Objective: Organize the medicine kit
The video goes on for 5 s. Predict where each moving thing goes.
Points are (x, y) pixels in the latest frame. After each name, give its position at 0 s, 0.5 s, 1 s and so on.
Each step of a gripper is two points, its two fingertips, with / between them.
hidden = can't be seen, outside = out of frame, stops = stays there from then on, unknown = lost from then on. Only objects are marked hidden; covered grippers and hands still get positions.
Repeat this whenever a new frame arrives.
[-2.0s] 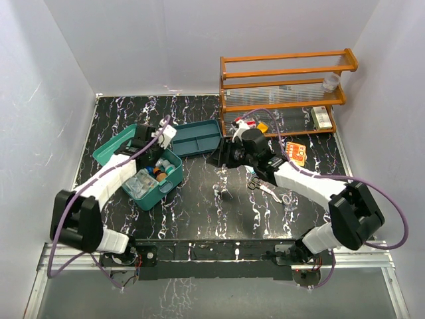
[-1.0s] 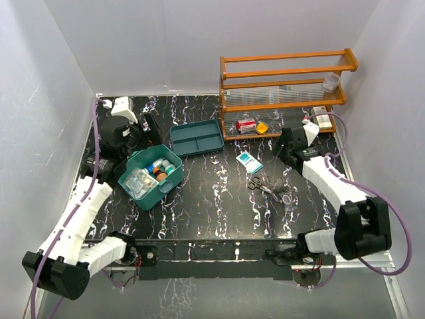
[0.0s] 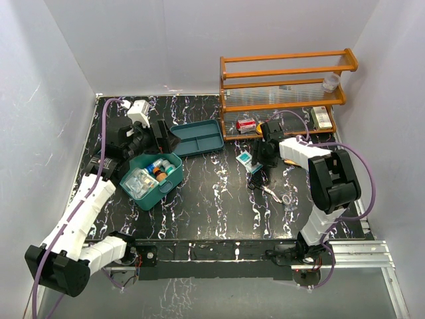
teal divided tray: (197, 138) (197, 138) (196, 138) (196, 140) (199, 152) (207, 167) (215, 177) stops
robot's left gripper: (160, 139)/(180, 139) (162, 139)/(182, 140) (153, 146)/(174, 144) (144, 153)/(165, 147) (143, 151)/(165, 145) (143, 148)/(165, 143) (143, 144)/(165, 139) (147, 141)/(169, 138) (154, 139)/(175, 137) (156, 133)/(176, 135) (156, 136)/(177, 137)
robot's right gripper: (253, 164)/(262, 166) (254, 171)/(264, 173) (203, 148)/(214, 148) (194, 144)/(203, 143) (199, 154)/(207, 152) (216, 178)/(223, 174) (220, 185)/(229, 179) (245, 168)/(257, 167) (258, 184)/(275, 185) (256, 186)/(271, 187) (256, 188)/(261, 188)

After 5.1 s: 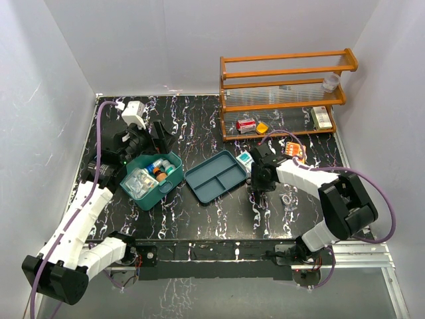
black-handled scissors: (258, 189) (258, 188) (257, 187) (245, 181) (226, 174) (211, 170) stops
robot's left gripper: (156, 136)/(176, 137) (155, 134)/(175, 135) (155, 135)/(176, 135) (155, 135)/(176, 135) (152, 136)/(173, 136) (144, 142)/(166, 143) (141, 146)/(164, 147) (142, 146)/(164, 147) (142, 145)/(164, 146) (145, 142)/(166, 143) (148, 139)/(169, 139)
robot's right gripper: (254, 189)/(261, 190) (251, 181)/(258, 181) (253, 179)/(257, 178) (255, 172)/(259, 172) (224, 163)/(228, 164) (214, 159)/(217, 161) (210, 158)/(213, 161) (210, 161)/(215, 165) (212, 155)/(220, 159) (254, 159)/(261, 163) (251, 160)/(256, 160)

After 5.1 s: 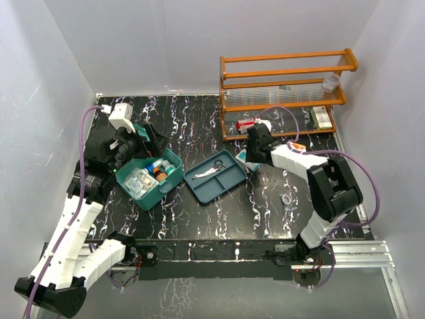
blue and white packet: (248, 160) (251, 160) (254, 160) (257, 153) (238, 160) (214, 177) (209, 188) stops
robot's left gripper: (148, 138)/(169, 138) (149, 136)/(170, 136) (149, 135)/(170, 135) (149, 134)/(170, 135) (148, 134)/(170, 135) (146, 133)/(167, 134) (145, 133)/(167, 134) (144, 133)/(166, 134) (143, 134)/(165, 135) (143, 135)/(165, 136) (163, 142)/(181, 148)
robot's right gripper: (250, 158)/(255, 158) (248, 157)/(254, 157) (255, 157)/(255, 157) (260, 150)/(260, 150) (236, 156)/(236, 156) (213, 174)/(213, 174) (206, 185)/(206, 185) (207, 186)/(207, 186) (204, 184)/(206, 178) (215, 174)/(221, 170) (247, 171)/(266, 173)

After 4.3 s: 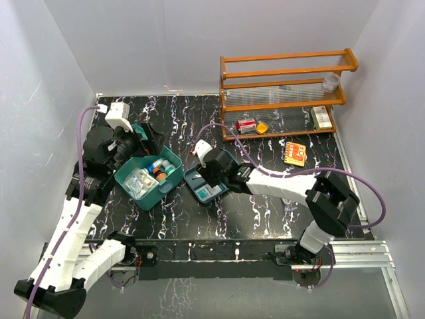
tape roll in clear wrapper: (288, 201) (288, 201) (288, 201) (287, 201) (285, 202) (280, 200) (278, 198) (258, 187) (228, 172) stops
robot's left gripper: (143, 134)/(165, 135) (156, 143)/(175, 148) (164, 139)/(181, 145) (166, 138)/(183, 144) (167, 137)/(184, 143) (166, 137)/(184, 142) (165, 137)/(183, 142) (164, 137)/(182, 142) (159, 139)/(178, 144) stops
robot's right gripper: (207, 175)/(212, 170) (234, 172)/(248, 171) (272, 173)/(293, 182) (287, 179)/(305, 195) (275, 188)/(292, 201) (272, 194)/(282, 201) (277, 195)/(282, 197) (254, 180)/(258, 183) (228, 166)/(232, 169) (229, 169)/(233, 172) (230, 169)/(234, 172)

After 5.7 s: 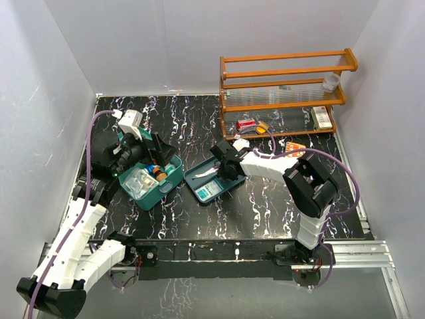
teal divided tray: (215, 177) (215, 176) (215, 176) (215, 176) (215, 176) (215, 176) (215, 176) (217, 177) (222, 168) (215, 159) (188, 164)
black-handled scissors: (210, 169) (210, 169) (210, 169) (210, 169) (210, 169) (210, 169) (210, 170) (210, 171) (212, 164) (200, 154) (171, 156)
blue and white packet: (209, 191) (209, 190) (209, 190) (209, 190) (209, 190) (209, 190) (210, 190) (214, 190) (219, 182) (209, 174) (179, 177)
tape roll in clear wrapper: (230, 175) (230, 174) (230, 173) (230, 173) (230, 173) (230, 173) (230, 173) (232, 169) (236, 158) (228, 150) (203, 158)
robot's left gripper: (158, 143)/(177, 148) (161, 144)/(179, 150) (177, 151)/(192, 156) (205, 162)/(214, 166) (217, 168)/(223, 172) (217, 171)/(221, 173) (218, 174)/(220, 175) (219, 173)/(219, 173) (228, 163)/(228, 163) (218, 153)/(218, 153) (189, 159)/(189, 159)
robot's right gripper: (223, 174)/(225, 175) (219, 170)/(226, 172) (238, 166)/(244, 168) (254, 166)/(260, 170) (260, 176)/(264, 178) (260, 179)/(263, 182) (260, 181)/(263, 183) (260, 180)/(263, 182) (264, 176)/(267, 178) (266, 176)/(268, 178) (263, 179)/(265, 180)

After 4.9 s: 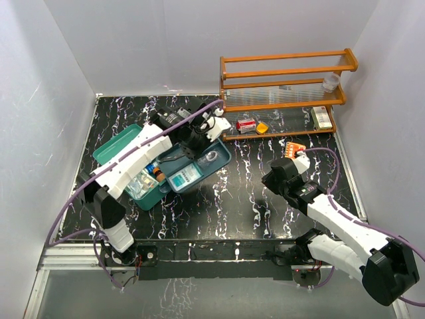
teal divided tray: (195, 164) (162, 165) (149, 171) (148, 170) (147, 169) (147, 169) (147, 169) (147, 169) (147, 169) (151, 168) (154, 167)
black-handled scissors: (177, 156) (147, 159) (134, 168) (135, 167) (136, 167) (136, 167) (136, 166) (137, 166) (137, 166) (140, 165) (143, 163)
blue and white packet: (185, 177) (156, 178) (142, 185) (141, 185) (141, 185) (141, 186) (141, 186) (141, 186) (141, 186) (145, 185) (148, 183)
tape roll in clear wrapper: (209, 158) (179, 160) (165, 167) (164, 167) (164, 167) (165, 169) (165, 169) (165, 169) (165, 169) (168, 168) (171, 167)
robot's left gripper: (198, 157)/(198, 157) (167, 157)/(167, 157) (152, 166)/(152, 166) (152, 166)/(152, 166) (151, 165)/(151, 165) (152, 167)/(153, 168) (141, 150)/(155, 160) (112, 142)/(136, 140) (110, 174)/(131, 162) (117, 180)/(137, 167) (141, 175)/(157, 165)
robot's right gripper: (264, 178)/(266, 180) (261, 179)/(262, 180) (255, 184)/(256, 184) (252, 184)/(253, 185) (251, 183)/(252, 184) (251, 184)/(251, 185) (248, 183)/(252, 186) (246, 179)/(251, 182) stops

